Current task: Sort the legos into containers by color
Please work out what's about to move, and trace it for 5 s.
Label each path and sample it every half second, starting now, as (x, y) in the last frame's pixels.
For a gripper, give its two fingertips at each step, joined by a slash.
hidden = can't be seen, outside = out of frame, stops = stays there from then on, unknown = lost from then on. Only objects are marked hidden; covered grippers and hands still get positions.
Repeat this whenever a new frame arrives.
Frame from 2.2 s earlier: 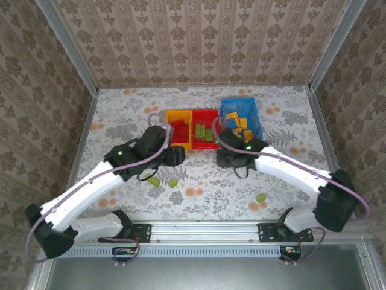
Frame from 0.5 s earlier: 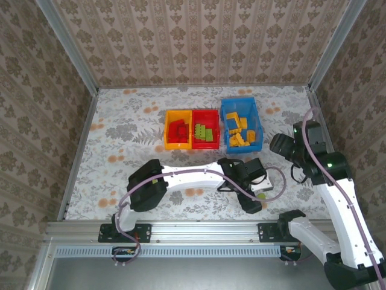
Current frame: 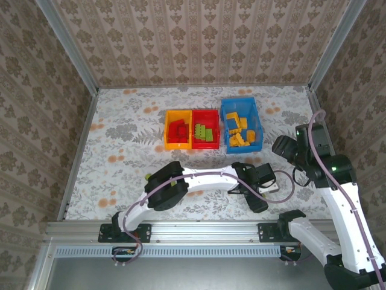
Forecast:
small green lego brick: (261, 197) hidden hidden hidden hidden (204, 124) (204, 124) (204, 124) (204, 124) hidden hidden
robot's left gripper: (253, 191)/(260, 207) (260, 196)/(263, 201) (246, 169)/(250, 173) (207, 122)/(212, 123) (201, 123)/(209, 124) (200, 118)/(210, 119) (168, 126)/(178, 125) (126, 166)/(137, 161) (128, 169)/(139, 164) (166, 151)/(177, 150) (172, 147)/(183, 146)
robot's right gripper: (280, 144)/(299, 155) (281, 143)/(300, 153) (274, 138)/(292, 144) (230, 138)/(246, 137) (225, 139)/(241, 137) (221, 147)/(237, 144) (187, 186)/(198, 172) (168, 193)/(179, 181) (171, 185)/(176, 181) (198, 137)/(205, 135) (200, 128)/(206, 127)

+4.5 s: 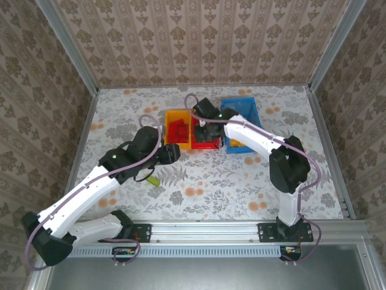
long green lego brick: (153, 180) (153, 180) (153, 180) (153, 180) (153, 180) (153, 180) (179, 155) (203, 135) (208, 133) stops
robot's left gripper: (165, 151)/(177, 150) (172, 147)/(183, 146) (172, 147)/(183, 146) (152, 153)/(164, 151) (142, 181)/(153, 173) (149, 183)/(155, 176) (165, 163)/(168, 161) (207, 129)/(211, 129) (211, 129)/(215, 129) (207, 133)/(214, 133) (181, 132)/(202, 128)
robot's right gripper: (198, 138)/(205, 136) (199, 128)/(206, 128) (199, 121)/(211, 120) (187, 137)/(199, 132) (178, 190)/(187, 179) (178, 187)/(186, 175) (188, 166)/(198, 157) (220, 135)/(236, 131) (224, 138)/(240, 134) (223, 138)/(239, 135) (230, 141)/(252, 138)

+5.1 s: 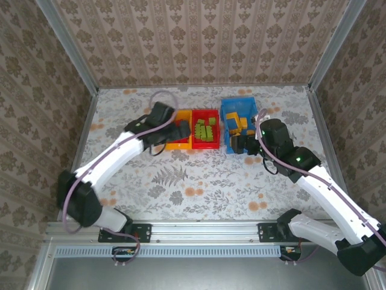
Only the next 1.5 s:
robot's left gripper: (165, 137)/(186, 131) (105, 165)/(128, 156) (106, 154)/(128, 149) (111, 142)/(132, 140)
robot's right gripper: (235, 138)/(258, 135) (281, 151)/(304, 160) (272, 143)/(294, 149) (267, 131)/(288, 135)

